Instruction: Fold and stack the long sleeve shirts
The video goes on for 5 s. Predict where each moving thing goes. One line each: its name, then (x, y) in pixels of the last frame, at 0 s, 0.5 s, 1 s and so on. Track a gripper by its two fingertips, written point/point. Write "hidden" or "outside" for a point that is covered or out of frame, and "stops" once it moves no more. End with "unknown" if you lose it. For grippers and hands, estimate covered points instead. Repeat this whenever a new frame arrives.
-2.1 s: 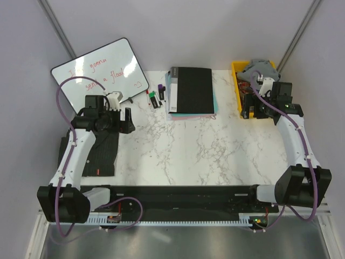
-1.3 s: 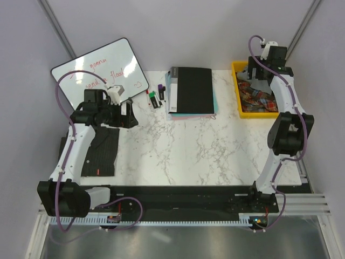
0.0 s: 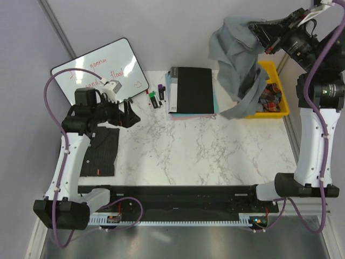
gray long sleeve shirt: (239, 66) (223, 97) (222, 111) (211, 127) (191, 153) stops
robot's left gripper: (125, 114)/(140, 118) (134, 113)/(145, 122) (164, 123)/(167, 135) (157, 121)/(162, 137) (123, 108)/(134, 115) (144, 124)/(152, 136) (142, 124)/(150, 136) (142, 124)/(150, 136) (143, 128)/(151, 140) (143, 129)/(151, 141) (143, 131)/(151, 143)
robot's right gripper: (252, 23)/(252, 23) (252, 19)/(252, 19) (250, 31)/(250, 31) (207, 60)/(207, 60) (160, 131)/(167, 119) (243, 131)/(253, 125) (232, 130)/(239, 125) (226, 130)/(229, 128) (241, 94)/(242, 94) (234, 135)/(242, 129) (231, 129)/(238, 123)

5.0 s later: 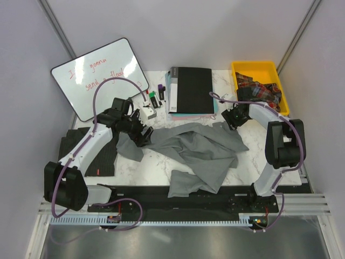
gray long sleeve shirt: (190, 153) (190, 153) (190, 153) (204, 126) (203, 126) (205, 119) (207, 111) (220, 161) (212, 182) (186, 154) (182, 150)
robot's left gripper: (143, 131)/(151, 143) (143, 131)/(151, 143) (142, 131)/(151, 144) (135, 147)/(143, 159) (136, 156)/(140, 167) (139, 156)/(139, 156) (124, 88)/(124, 88) (70, 113)/(70, 113) (126, 108)/(126, 108) (138, 114)/(138, 114) (134, 108)/(134, 108)
robot's right gripper: (231, 129)/(238, 123) (226, 131)/(236, 123) (229, 129)/(229, 129) (262, 47)/(262, 47) (255, 61)/(255, 61) (258, 56)/(258, 56) outside outside outside (239, 26)/(239, 26) (224, 27)/(224, 27)

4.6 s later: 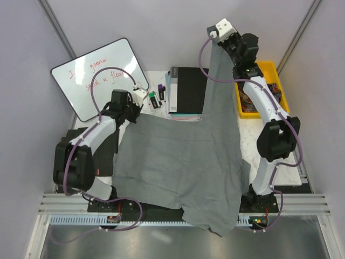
gray long sleeve shirt: (183, 152) (182, 149) (180, 146) (180, 150) (180, 155) (180, 161) (180, 167) stops
robot's left gripper: (138, 114)/(138, 114) (135, 108)/(135, 108) (133, 104)/(133, 104) (133, 107)/(133, 107) (129, 112)/(129, 112) (128, 123)/(128, 123) (127, 129)/(127, 129) (124, 134)/(126, 139) (129, 119)/(136, 132) (152, 128)/(155, 149) (167, 136)/(170, 150)
robot's right gripper: (229, 30)/(229, 30) (221, 26)/(221, 26) (219, 25)/(219, 25) (225, 46)/(225, 46) (223, 74)/(223, 74) (233, 109)/(233, 109) (243, 139)/(243, 139) (236, 148)/(236, 148) (212, 125)/(212, 125) (183, 134)/(183, 134) (176, 138)/(176, 138)

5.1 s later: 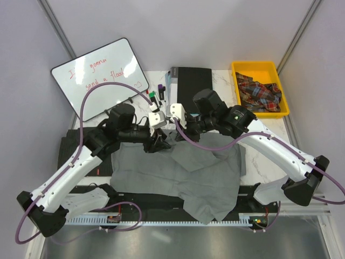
gray long sleeve shirt: (180, 168) (180, 167) (180, 168) (180, 168) (180, 168) (180, 167) (180, 167) (180, 168) (180, 168) (180, 167) (183, 158)
robot's left gripper: (170, 139)/(171, 146) (153, 136)/(153, 136) (146, 141)/(146, 141) (145, 138)/(145, 138) (144, 136)/(144, 136) (142, 132)/(142, 132) (131, 132)/(139, 138) (137, 123)/(142, 131) (138, 127)/(142, 134) (134, 127)/(136, 131) (136, 128)/(136, 128)
robot's right gripper: (175, 139)/(175, 138) (195, 124)/(200, 112) (210, 142)/(214, 135) (223, 147)/(225, 142) (225, 150)/(226, 146) (228, 147)/(228, 147) (226, 145)/(229, 137) (228, 133)/(231, 127) (228, 141)/(230, 135) (229, 137)/(229, 137) (231, 117)/(231, 117)

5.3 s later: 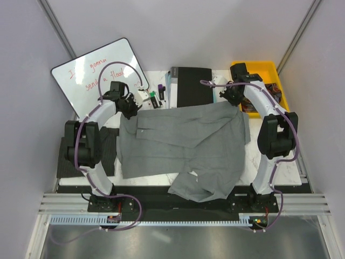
robot's left gripper: (136, 114)/(136, 114) (130, 104)/(137, 113) (137, 154)/(140, 167) (135, 157)/(139, 170) (133, 153)/(138, 165) (133, 154)/(137, 165) (133, 170)/(132, 180) (133, 170)/(132, 171) (132, 169)/(132, 169) (128, 169)/(128, 172) (129, 169)/(129, 169)
robot's right gripper: (233, 104)/(233, 104) (228, 113)/(235, 101) (245, 171)/(243, 160) (231, 185)/(227, 178) (229, 190)/(225, 185) (225, 187)/(225, 187) (224, 183)/(224, 183) (225, 178)/(225, 178) (227, 172)/(227, 172) (227, 172)/(227, 172) (227, 169)/(227, 169)

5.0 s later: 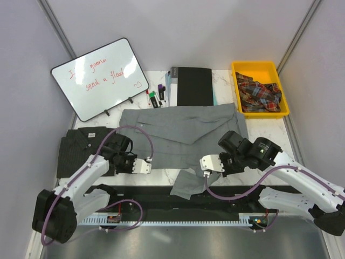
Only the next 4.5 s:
gray long sleeve shirt: (184, 145) (185, 141) (185, 137) (185, 138) (185, 138) (185, 138) (184, 134) (183, 131) stops
robot's left gripper: (129, 169)/(129, 169) (131, 149)/(131, 149) (133, 135)/(133, 135) (133, 128)/(136, 139) (182, 175)/(173, 191) (202, 186)/(194, 197) (199, 168)/(199, 168) (190, 139)/(190, 139) (191, 137)/(191, 137) (190, 135)/(190, 135)
robot's right gripper: (227, 168)/(227, 168) (232, 144)/(232, 144) (224, 121)/(224, 121) (236, 131)/(238, 121) (232, 137)/(236, 130) (234, 134)/(238, 127) (233, 131)/(236, 123) (218, 136)/(218, 121) (201, 138)/(200, 128) (196, 141)/(195, 130)

